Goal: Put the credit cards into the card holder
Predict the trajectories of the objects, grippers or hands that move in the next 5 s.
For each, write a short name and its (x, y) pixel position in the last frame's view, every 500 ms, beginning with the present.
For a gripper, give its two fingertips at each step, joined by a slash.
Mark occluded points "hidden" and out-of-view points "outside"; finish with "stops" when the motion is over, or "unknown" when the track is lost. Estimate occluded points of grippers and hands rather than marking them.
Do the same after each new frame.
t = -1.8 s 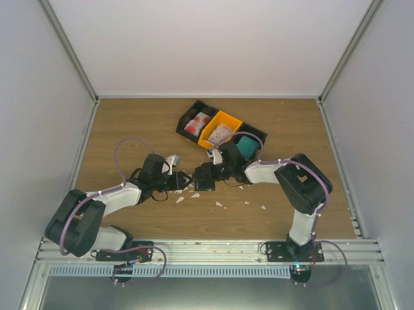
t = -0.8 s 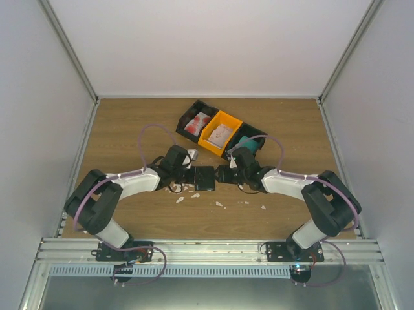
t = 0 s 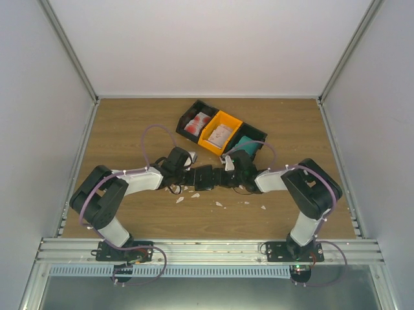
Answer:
black card holder: (204, 178) (203, 175) (213, 177) (225, 179) (226, 181) (217, 183) (210, 184) stops
robot's left gripper: (196, 178)/(199, 179) (194, 177)/(199, 178) (189, 155)/(199, 156) (172, 145)/(189, 145) (167, 148)/(186, 148) (161, 148)/(181, 146) (164, 151)/(183, 149) (180, 178)/(193, 174) (188, 185)/(200, 181) stops
robot's right gripper: (205, 178)/(212, 180) (205, 178)/(206, 179) (220, 163)/(222, 163) (238, 180)/(240, 179) (225, 183)/(228, 182) (207, 188)/(215, 184) (198, 183)/(208, 180) (216, 174)/(229, 172) (216, 180)/(227, 178) (221, 181)/(225, 180) (225, 180)/(227, 180)

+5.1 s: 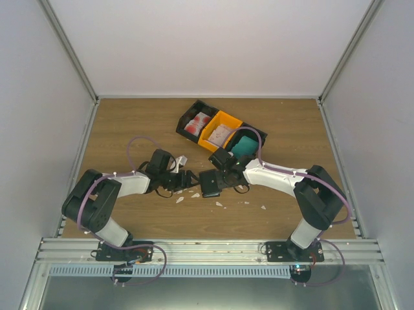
robot's right gripper: (225, 180)/(226, 180) (224, 177)/(224, 177) (218, 173)/(218, 173) (214, 173)/(214, 173) (215, 174)/(215, 174) (213, 175)/(213, 175) (211, 175)/(211, 175) (210, 177)/(210, 176) stops

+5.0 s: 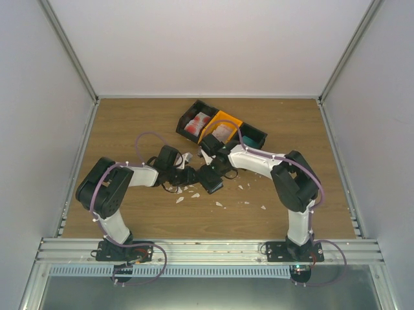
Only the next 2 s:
robot's left gripper: (197, 181)/(202, 179) (195, 179)/(202, 177) (198, 177)/(203, 176) (188, 166)/(198, 164) (141, 145)/(164, 144)
robot's right gripper: (207, 178)/(211, 176) (212, 167)/(220, 165) (215, 180)/(219, 179) (225, 163)/(236, 160) (260, 139)/(290, 137)

